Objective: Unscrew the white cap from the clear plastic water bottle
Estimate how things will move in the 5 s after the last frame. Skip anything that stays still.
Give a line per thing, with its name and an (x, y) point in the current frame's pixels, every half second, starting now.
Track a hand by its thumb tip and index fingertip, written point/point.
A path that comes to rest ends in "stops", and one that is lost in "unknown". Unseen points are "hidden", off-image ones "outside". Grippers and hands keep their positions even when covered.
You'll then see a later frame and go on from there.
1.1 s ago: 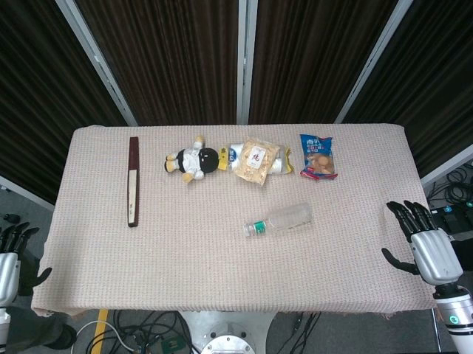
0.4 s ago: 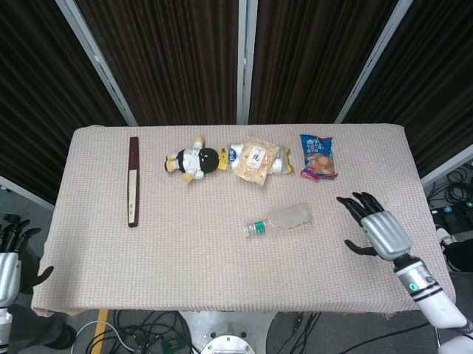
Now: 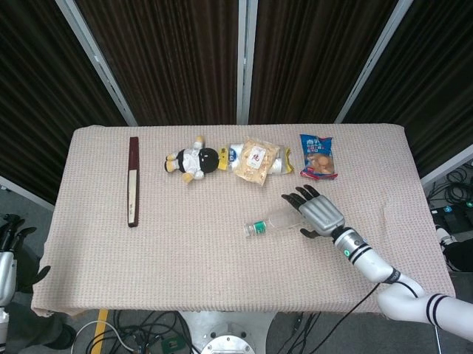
clear plastic water bottle: (280, 220) (280, 220) (265, 222) (243, 226) (231, 231) (226, 235) (225, 236) stops
white bottle cap: (248, 230) (248, 230) (229, 223) (205, 221) (192, 227) (187, 232) (186, 234) (186, 235) stops
left robot hand: (50, 267)/(35, 229) (50, 264)/(36, 226) (94, 252)/(89, 212) (152, 241)/(158, 201) (175, 243)/(183, 202) (182, 244)/(189, 203) (182, 247)/(191, 207) (181, 249)/(191, 213) (179, 248)/(191, 222) (180, 249)/(193, 228) (182, 249)/(194, 229)
right robot hand: (301, 230)/(282, 196) (291, 229)/(278, 207) (272, 234)/(264, 210) (249, 240)/(244, 213) (238, 245)/(231, 217) (233, 248)/(226, 221) (232, 250)/(225, 222) stops

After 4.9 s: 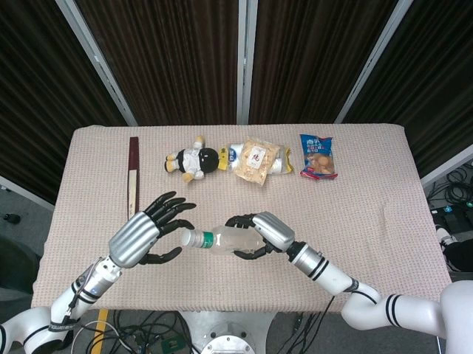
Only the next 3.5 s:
clear plastic water bottle: (227, 239) (227, 239) (228, 238) (242, 231) (263, 222) stops
white bottle cap: (188, 237) (187, 237) (183, 235) (170, 228) (158, 227) (182, 251) stops
left robot hand: (181, 249)/(194, 229) (183, 249)/(195, 230) (181, 246)/(191, 228) (167, 238)/(176, 221) (151, 232)/(158, 212) (146, 233)/(154, 196) (107, 220)/(103, 175) (81, 229)/(72, 183)
right robot hand: (234, 252)/(226, 225) (235, 252)/(227, 225) (237, 250)/(228, 224) (251, 244)/(243, 217) (273, 234)/(265, 208) (276, 235)/(267, 210) (276, 231)/(266, 204) (295, 226)/(284, 187)

